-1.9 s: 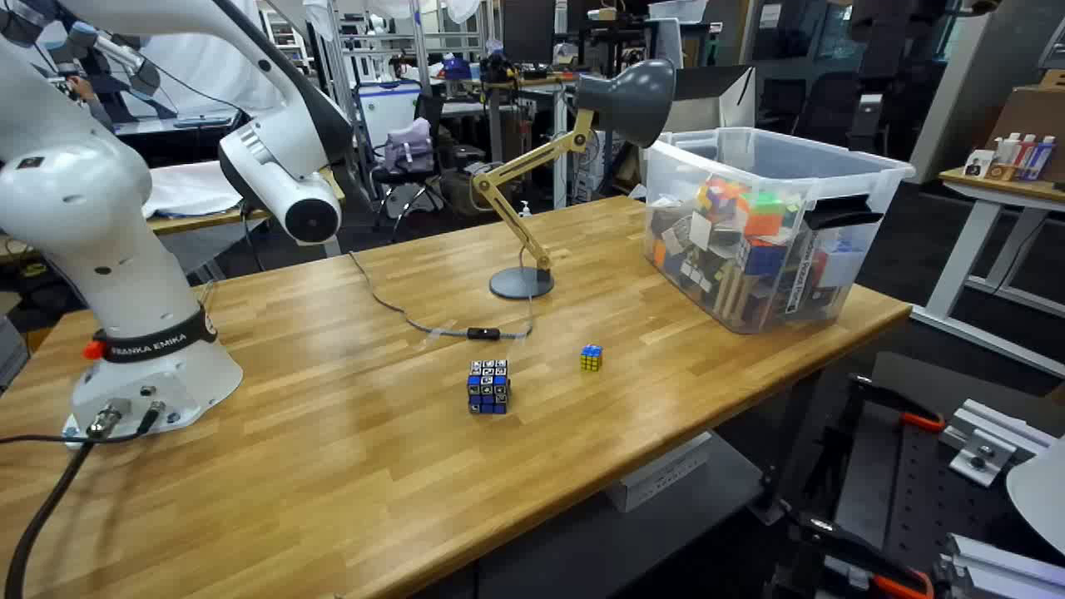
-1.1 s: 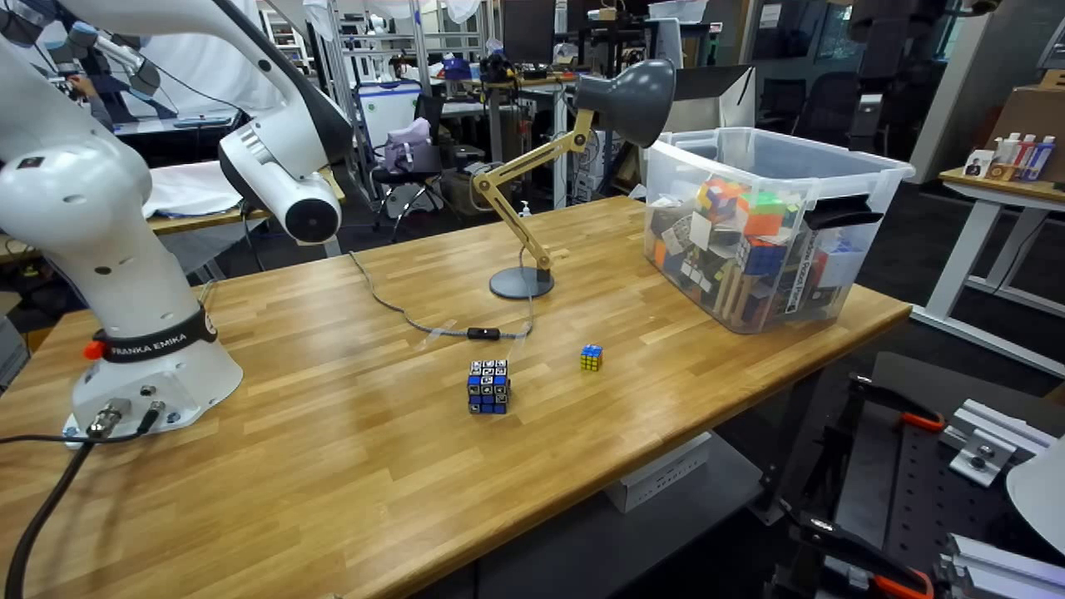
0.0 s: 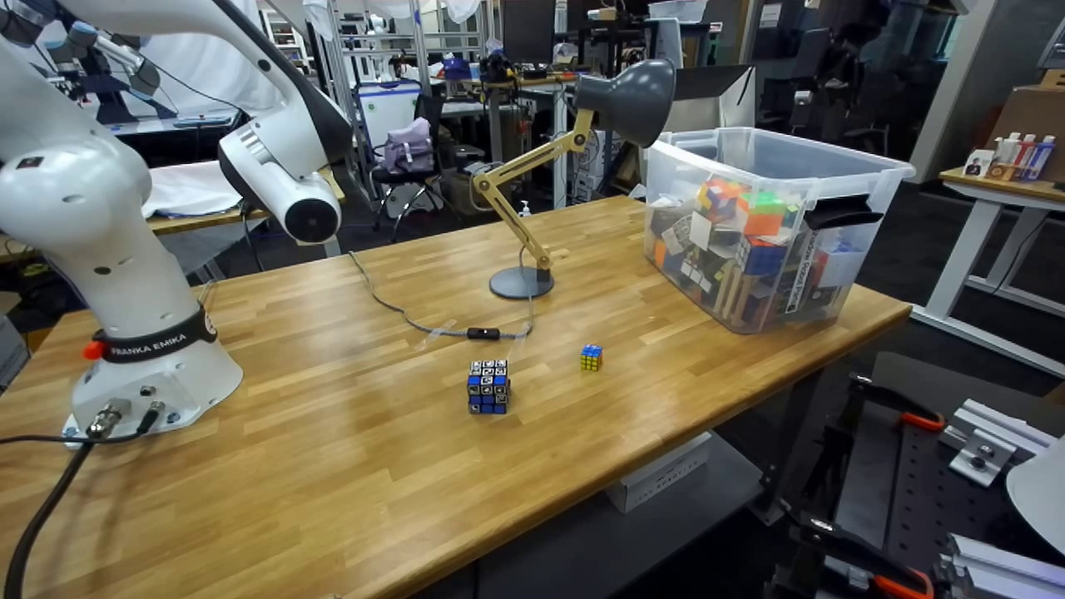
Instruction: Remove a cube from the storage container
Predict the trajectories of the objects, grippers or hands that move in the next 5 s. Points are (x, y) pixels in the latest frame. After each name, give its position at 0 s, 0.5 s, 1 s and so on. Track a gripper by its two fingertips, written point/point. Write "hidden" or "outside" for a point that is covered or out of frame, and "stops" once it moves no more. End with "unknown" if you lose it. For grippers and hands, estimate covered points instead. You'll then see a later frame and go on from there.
black two-finger gripper: (797, 130)/(830, 140) (796, 130)/(829, 140) (773, 134)/(810, 141) (735, 136)/(778, 138) (734, 135)/(777, 138) (732, 135)/(777, 138) (729, 140)/(776, 144) (727, 145)/(774, 149) (726, 146)/(774, 151) (721, 146)/(769, 151) (701, 144)/(749, 149)

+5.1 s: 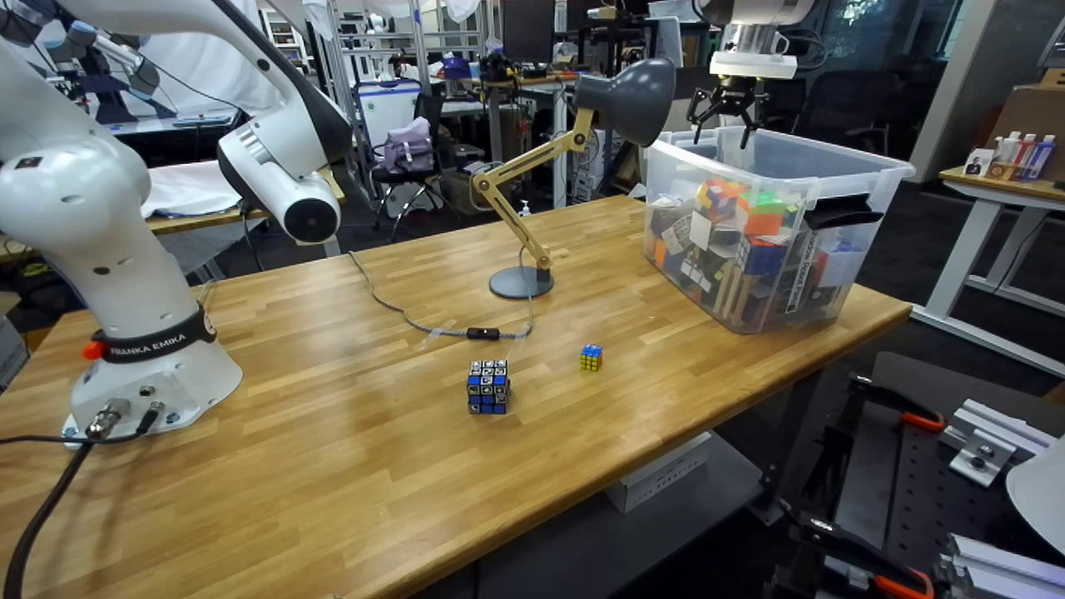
black two-finger gripper: (694, 143)/(742, 148) (695, 143)/(742, 150) (697, 145)/(743, 151) (703, 157)/(745, 164) (704, 169)/(742, 176) (706, 180)/(743, 186) (710, 185)/(745, 191) (714, 185)/(748, 191) (713, 186)/(746, 192) stops

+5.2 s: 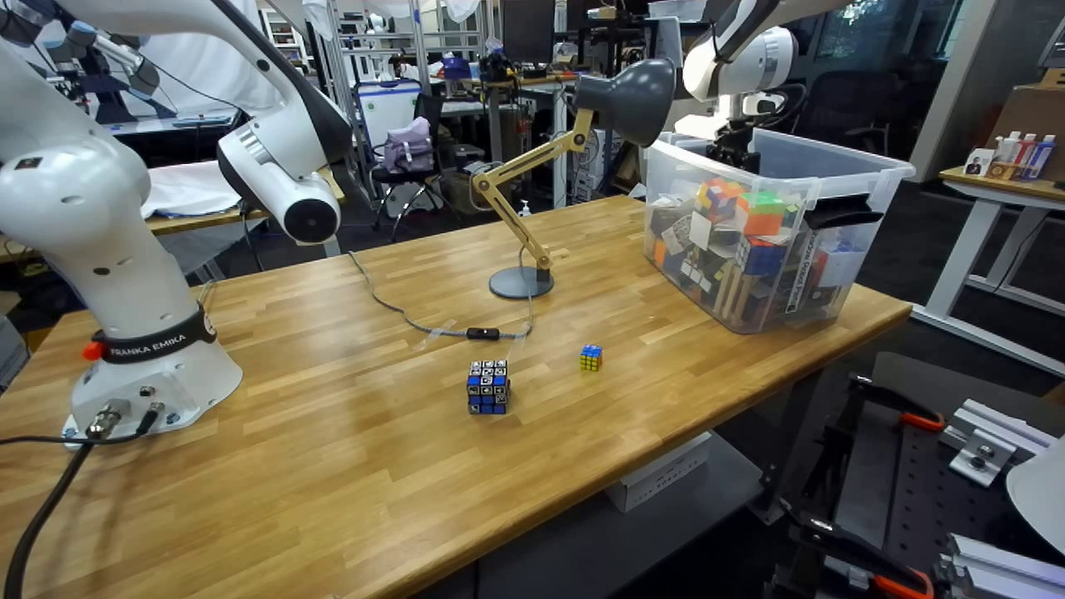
black and white marker cube: hidden hidden (732, 190) (729, 172) (725, 152) (728, 140) (732, 127) (719, 129) (697, 155) (677, 185) (667, 212)
black two-finger gripper: (716, 190)/(739, 196) (719, 183)/(742, 189) (722, 177)/(745, 182) (720, 157)/(743, 162) (718, 136)/(741, 141) (721, 121)/(748, 127) (725, 105)/(756, 113) (708, 106)/(745, 116) (683, 130)/(723, 141) (660, 159)/(702, 170) (650, 191)/(690, 198)

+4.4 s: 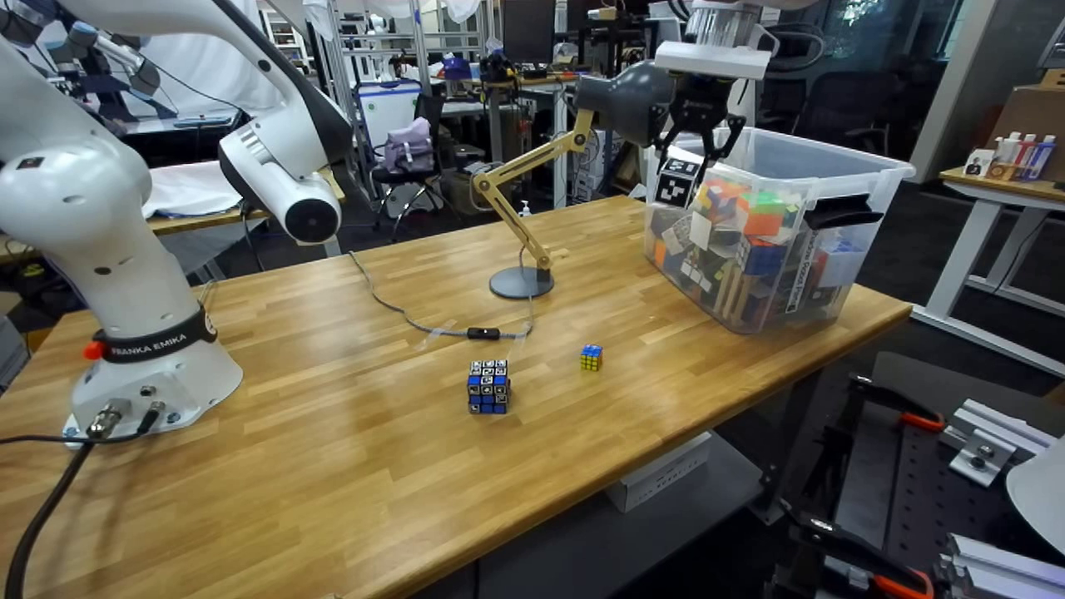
black and white marker cube: (679, 180) (669, 206) (659, 233) (651, 255) (650, 256) (637, 273) (627, 292) (627, 307) (623, 311) (613, 313) (611, 314)
black two-finger gripper: (662, 153)/(704, 165) (652, 185)/(693, 193) (642, 216)/(681, 221) (634, 241)/(672, 243) (633, 243)/(671, 245) (618, 260)/(657, 259) (607, 280)/(646, 276) (607, 296)/(646, 291) (603, 298)/(641, 294) (596, 297)/(641, 293) (595, 275)/(645, 271)

